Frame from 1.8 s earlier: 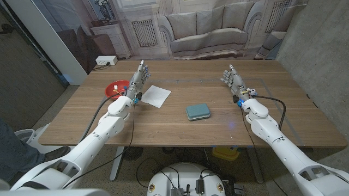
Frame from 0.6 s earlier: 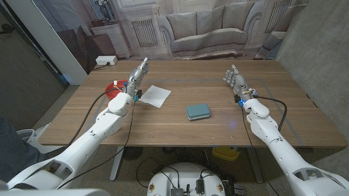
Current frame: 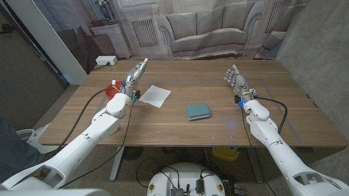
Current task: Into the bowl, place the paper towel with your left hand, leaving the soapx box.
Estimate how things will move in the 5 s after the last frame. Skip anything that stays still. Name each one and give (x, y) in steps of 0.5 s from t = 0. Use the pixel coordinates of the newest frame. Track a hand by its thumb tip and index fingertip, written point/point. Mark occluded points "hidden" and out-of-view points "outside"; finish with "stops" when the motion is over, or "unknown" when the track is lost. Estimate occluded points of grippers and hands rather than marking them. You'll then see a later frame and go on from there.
left robot hand: (147, 58)/(145, 64) (148, 59)/(144, 62) (149, 61)/(144, 62) (151, 63)/(145, 63) (152, 65)/(144, 64) (152, 67)/(143, 64) (154, 70)/(144, 65) (157, 71)/(147, 65) (160, 74)/(150, 68) (160, 77)/(151, 70) (161, 80)/(151, 72)

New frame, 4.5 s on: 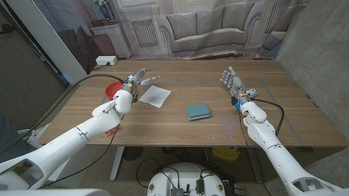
left robot hand: (160, 77)/(151, 70) (161, 80)/(151, 72) (160, 84)/(151, 74) (160, 86)/(152, 76) (160, 89)/(152, 78) (161, 91)/(153, 79) (162, 93)/(155, 81) (163, 95)/(156, 83) (164, 96)/(158, 85) (166, 98)/(160, 87) (167, 99)/(161, 88)

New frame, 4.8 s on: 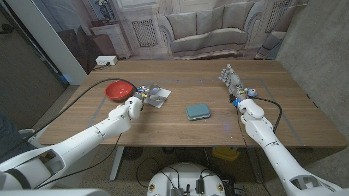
white paper towel: (155, 96) (156, 96) (156, 96) (155, 95) (154, 95) (153, 94) (153, 94) (153, 93) (153, 92) (152, 91) (149, 89)
left robot hand: (167, 99)/(160, 88) (167, 99)/(161, 89) (166, 100)/(161, 90) (163, 100)/(160, 90) (160, 101)/(158, 91) (159, 99)/(157, 91) (158, 97)/(157, 91) (159, 95)/(157, 90) (158, 94)/(157, 89) (157, 92)/(156, 88) (155, 90)/(154, 85)

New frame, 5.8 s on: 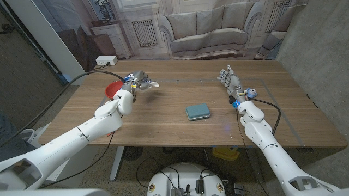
white paper towel: (146, 85) (142, 84) (137, 83) (133, 82) (128, 81) (124, 80) (120, 79) (117, 78) (115, 79) (115, 81) (118, 84)
left robot hand: (152, 86)/(151, 82) (148, 85)/(146, 80) (143, 83)/(142, 79) (139, 82)/(137, 78) (134, 81)/(131, 77) (130, 80)/(127, 76) (126, 79)/(123, 74) (122, 78)/(121, 74) (120, 79)/(118, 74) (120, 81)/(119, 76) (123, 85)/(121, 79)

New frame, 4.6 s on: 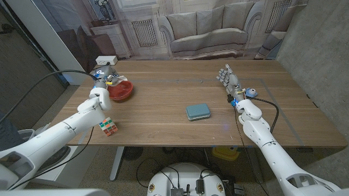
white paper towel: (116, 81) (118, 85) (120, 87) (121, 88) stops
left robot hand: (121, 81)/(119, 76) (123, 85)/(122, 80) (125, 88)/(123, 83) (126, 90)/(124, 84) (126, 91)/(124, 85) (126, 92)/(123, 85) (125, 92)/(123, 85) (124, 92)/(122, 84) (124, 91)/(124, 82) (124, 88)/(125, 79) (123, 84)/(124, 77)

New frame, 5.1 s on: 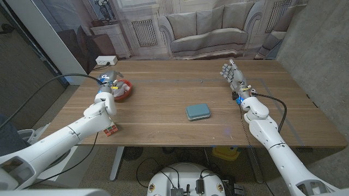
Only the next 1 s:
left robot hand: (123, 83)/(123, 77) (123, 80)/(122, 75) (124, 75)/(122, 71)

